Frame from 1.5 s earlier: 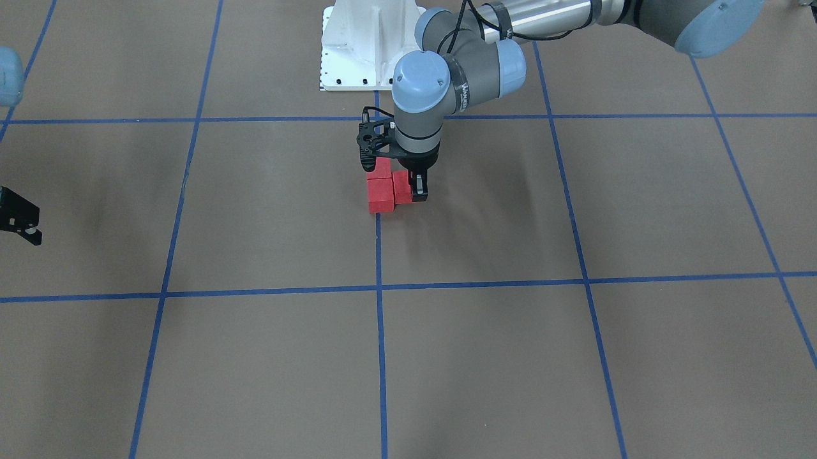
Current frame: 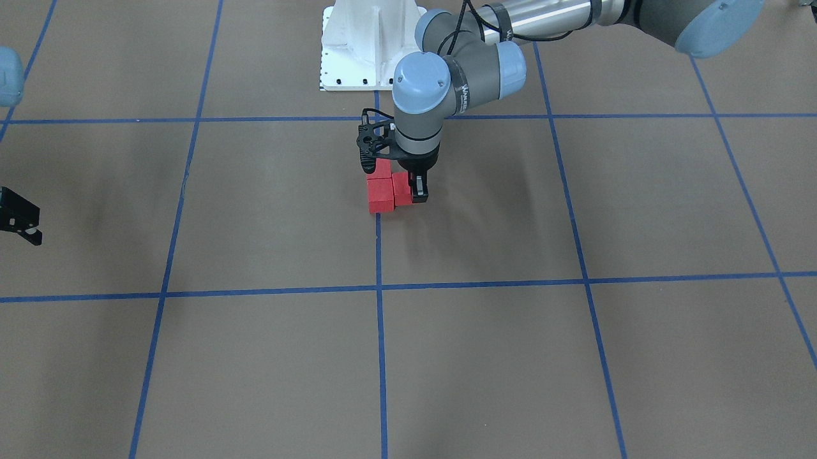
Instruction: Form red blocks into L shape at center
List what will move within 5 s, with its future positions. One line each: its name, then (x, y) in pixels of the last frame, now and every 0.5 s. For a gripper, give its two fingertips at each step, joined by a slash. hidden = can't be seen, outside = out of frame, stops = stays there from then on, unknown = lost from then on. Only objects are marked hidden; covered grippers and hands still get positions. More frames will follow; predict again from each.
robot's left gripper: (416, 202)/(414, 180) (416, 202)/(414, 180) (417, 202)/(414, 181) (416, 203)/(414, 181) (415, 204)/(412, 182) (414, 207)/(411, 184) (415, 214)/(410, 178) (414, 212)/(409, 174) (429, 198)/(422, 159) (537, 241)/(512, 201) (671, 255)/(625, 220)
robot's right gripper: (38, 241)/outside (38, 241)/outside (38, 241)/outside (38, 241)/outside (38, 241)/outside (38, 241)/outside (38, 241)/outside (38, 241)/outside (37, 240)/outside (22, 237)/outside outside

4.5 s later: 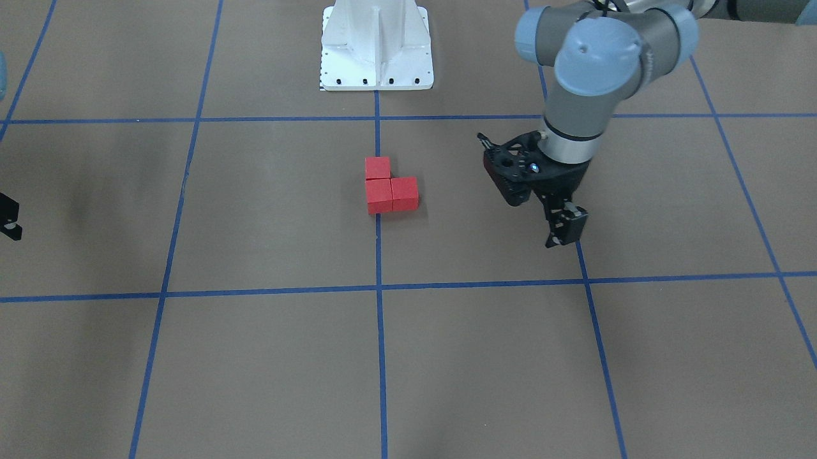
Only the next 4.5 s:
robot's left gripper: (550, 245)/(523, 205) (683, 252)/(635, 217) (799, 206)/(745, 187) outside outside stops
robot's right gripper: (16, 236)/outside outside outside outside stops

